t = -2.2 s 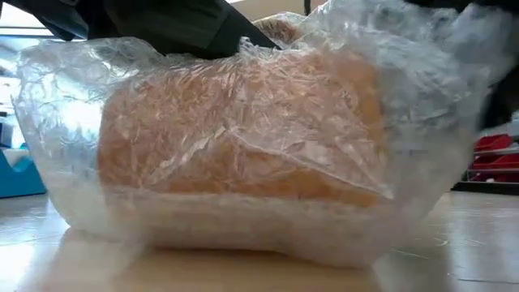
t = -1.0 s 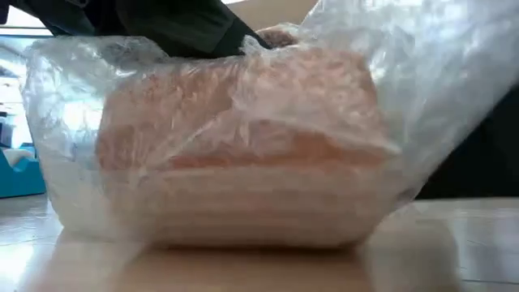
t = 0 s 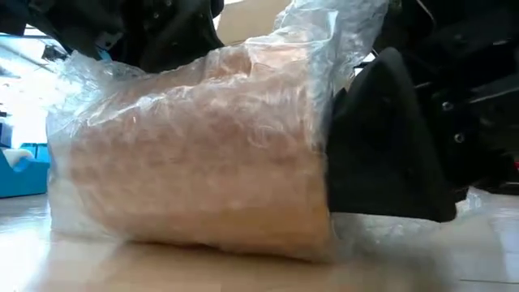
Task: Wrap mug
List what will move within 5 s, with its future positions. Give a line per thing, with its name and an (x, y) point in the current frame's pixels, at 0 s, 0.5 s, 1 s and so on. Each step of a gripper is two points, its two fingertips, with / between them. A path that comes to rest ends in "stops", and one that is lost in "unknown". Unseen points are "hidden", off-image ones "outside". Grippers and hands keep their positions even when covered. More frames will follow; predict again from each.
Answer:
orange mug: (207, 154) (211, 152) (214, 152) (207, 155) (207, 157) (187, 148) (195, 152) (206, 139) (212, 138) (215, 146) (221, 152)
clear bubble wrap: (235, 146) (229, 145) (226, 147) (224, 153) (227, 157) (219, 152) (207, 158) (230, 145) (234, 143) (226, 149) (215, 154)
left gripper: (235, 75)/(215, 81) (229, 77)/(201, 87) (228, 84)/(203, 93) (232, 92)/(213, 99) (248, 99)/(230, 106) (235, 105)/(221, 112) (227, 118)/(212, 122) (215, 128)/(201, 133) (213, 130)/(198, 136) (216, 128)/(202, 134) (221, 126)/(206, 132)
right gripper: (288, 191)/(296, 130) (287, 185)/(299, 127) (280, 180)/(292, 129) (251, 168)/(263, 127) (219, 142)/(231, 118) (201, 96)/(211, 88) (264, 122)/(274, 101) (293, 94)/(303, 80) (312, 93)/(318, 76) (326, 111)/(324, 83) (339, 130)/(328, 93)

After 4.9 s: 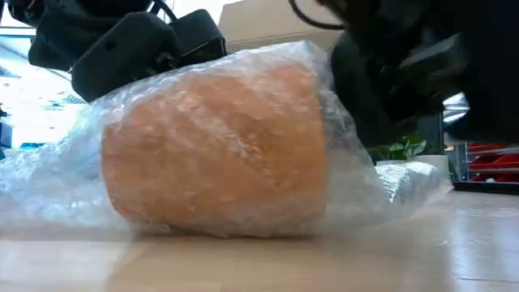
orange mug: (217, 152) (204, 146) (227, 148) (228, 148) (229, 148) (236, 131) (245, 110) (255, 96) (271, 110) (289, 124) (290, 140)
clear bubble wrap: (219, 154) (203, 148) (223, 148) (238, 145) (253, 143) (257, 133) (258, 122) (258, 115) (252, 121) (250, 127) (264, 143)
left gripper: (219, 126)/(204, 132) (215, 128)/(200, 135) (227, 135)/(212, 141) (228, 138)/(213, 144) (229, 141)/(214, 147) (233, 126)/(217, 133) (239, 108)/(220, 116) (244, 94)/(224, 102) (248, 96)/(229, 103) (243, 95)/(225, 102) (194, 93)/(176, 96)
right gripper: (337, 126)/(328, 89) (318, 134)/(304, 89) (337, 138)/(324, 93) (340, 131)/(328, 90) (344, 123)/(332, 86) (378, 117)/(367, 76) (420, 110)/(411, 66) (449, 104)/(440, 56) (422, 98)/(412, 54) (411, 96)/(397, 55) (406, 144)/(384, 105)

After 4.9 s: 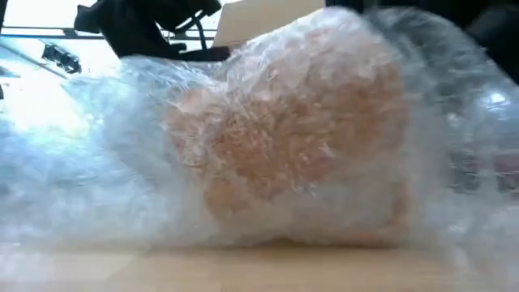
orange mug: (292, 140) (280, 140) (277, 147) (272, 153) (263, 155) (253, 158) (264, 134) (276, 89) (316, 69) (370, 71) (394, 89)
clear bubble wrap: (264, 142) (268, 146) (265, 151) (264, 154) (264, 156) (264, 158) (268, 134) (264, 122) (267, 139) (281, 145) (316, 156)
left gripper: (187, 94)/(170, 97) (220, 88)/(203, 93) (239, 88)/(222, 96) (253, 88)/(235, 99) (244, 89)/(225, 99) (235, 91)/(216, 100) (144, 54)/(135, 58) (65, 62)/(49, 67) (160, 78)/(130, 85) (217, 107)/(191, 105) (259, 140)/(242, 141)
right gripper: (410, 138)/(389, 97) (393, 170)/(361, 134) (390, 176)/(356, 138) (385, 180)/(351, 142) (372, 180)/(341, 140) (359, 180)/(330, 138) (377, 142)/(349, 97) (369, 49)/(345, 24) outside outside (405, 28)/(369, 20)

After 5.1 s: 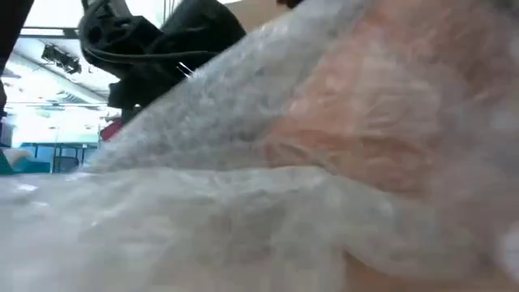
orange mug: (397, 93) (395, 101) (393, 104) (392, 100) (390, 98) (390, 97) (391, 95) (393, 94) (393, 93) (397, 97) (397, 101)
clear bubble wrap: (324, 158) (347, 153) (361, 150) (358, 151) (351, 153) (347, 155) (344, 156) (342, 158) (341, 158) (341, 158) (347, 161)
left gripper: (268, 147)/(251, 149) (267, 146)/(251, 149) (241, 137)/(228, 142) (204, 124)/(192, 131) outside outside outside (337, 3)/(312, 0) (344, 14)/(312, 0) (346, 31)/(315, 0) (346, 57)/(313, 12)
right gripper: (405, 28)/(369, 20) (395, 46)/(346, 41) (389, 55)/(331, 53) (387, 52)/(322, 52) (380, 50)/(306, 50) (376, 49)/(298, 49) (375, 49)/(294, 51) (374, 49)/(290, 52) (373, 49)/(288, 53) (376, 49)/(291, 53) (380, 39)/(311, 33)

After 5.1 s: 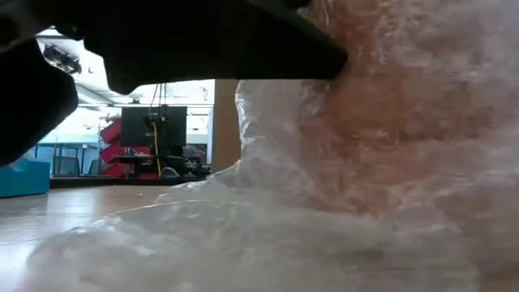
orange mug: (397, 101) (395, 105) (395, 102) (400, 102) (409, 105) (432, 128) (449, 138) (451, 139) (428, 142) (422, 142) (422, 144)
clear bubble wrap: (349, 162) (357, 162) (361, 161) (361, 162) (372, 162) (410, 142) (431, 127) (431, 122) (421, 127) (418, 134) (420, 134)
left gripper: (345, 63)/(313, 15) (345, 74)/(315, 20) (381, 24)/(347, 0) (389, 47)/(359, 16) (394, 65)/(369, 33) (377, 91)/(360, 64) (363, 95)/(353, 72) (306, 21)/(295, 8) (382, 5)/(369, 3) (446, 28)/(430, 20) (417, 15)/(397, 24)
right gripper: (381, 36)/(316, 28) (389, 20)/(337, 8) outside outside outside (454, 61)/(385, 53) (459, 56)/(383, 53) (472, 49)/(398, 48) (503, 31)/(466, 22) (462, 16)/(446, 28) (489, 40)/(499, 16)

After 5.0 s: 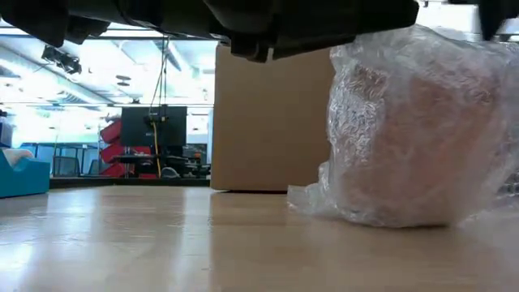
orange mug: (422, 144) (418, 142) (389, 145) (360, 149) (343, 152) (332, 154) (331, 154) (320, 154) (322, 154) (335, 154) (345, 154)
clear bubble wrap: (420, 134) (420, 130) (392, 128) (364, 126) (348, 129) (339, 134) (337, 136) (323, 144) (324, 144) (336, 144) (345, 144)
left gripper: (417, 15)/(397, 24) (411, 30)/(391, 34) (393, 27)/(375, 34) (375, 23)/(359, 34) (352, 47)/(335, 58) (324, 88)/(306, 97) (331, 87)/(312, 96) (311, 62)/(301, 71) (264, 6)/(255, 0) (287, 90)/(278, 95) (305, 158)/(297, 171)
right gripper: (489, 40)/(499, 16) (515, 26)/(517, 20) (472, 50)/(464, 32) (429, 75)/(410, 44) (398, 82)/(370, 43) (374, 78)/(341, 32) (347, 65)/(314, 32) (341, 97)/(314, 76) (350, 101)/(324, 89) (355, 104)/(329, 91) (358, 105)/(332, 93)

